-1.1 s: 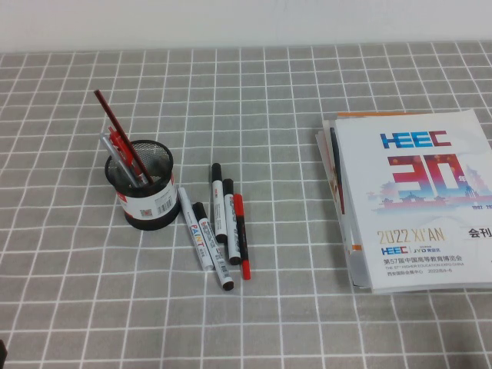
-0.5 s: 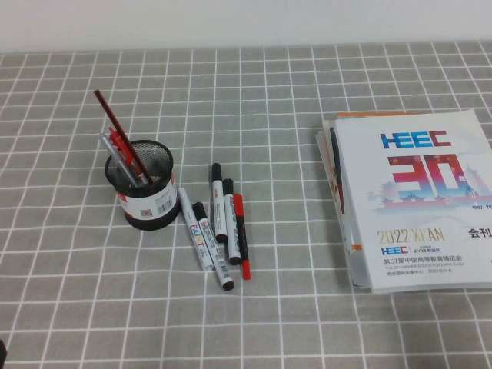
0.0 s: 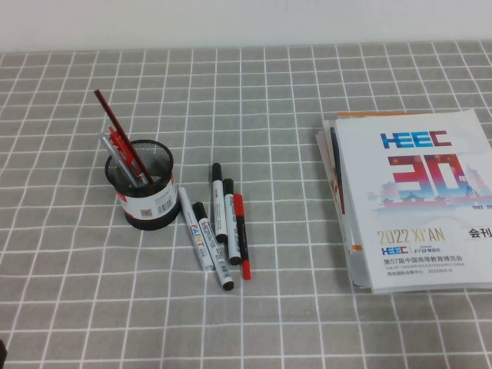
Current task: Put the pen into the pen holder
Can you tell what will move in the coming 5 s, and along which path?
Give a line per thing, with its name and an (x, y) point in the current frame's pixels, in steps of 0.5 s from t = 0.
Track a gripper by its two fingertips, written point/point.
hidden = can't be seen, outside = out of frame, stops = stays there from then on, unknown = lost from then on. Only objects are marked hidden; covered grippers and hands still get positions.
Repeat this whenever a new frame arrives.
black pen with red ends: (242, 236) (242, 236) (242, 236) (242, 236) (242, 236) (242, 236) (241, 236) (252, 234) (253, 206) (241, 161) (180, 97)
robot's right gripper: outside outside (467, 257)/(467, 257) (356, 245)/(356, 245) (263, 214)/(284, 210) (236, 213)/(256, 209) (242, 216)/(260, 211) (237, 223)/(255, 219) (247, 188)/(252, 186) (232, 139)/(238, 139) (167, 80)/(173, 76)

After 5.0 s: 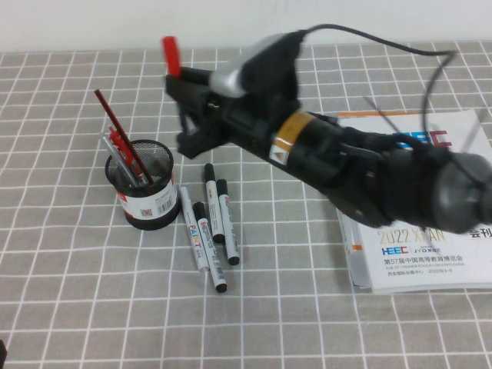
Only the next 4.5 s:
black pen with red ends: (180, 97) (169, 127) (158, 157) (154, 169) stops
robot's right gripper: (167, 80)/(173, 76) (126, 112)/(136, 106) (147, 87)/(150, 86) (277, 118)/(277, 118) (415, 203)/(415, 203) outside outside outside outside outside

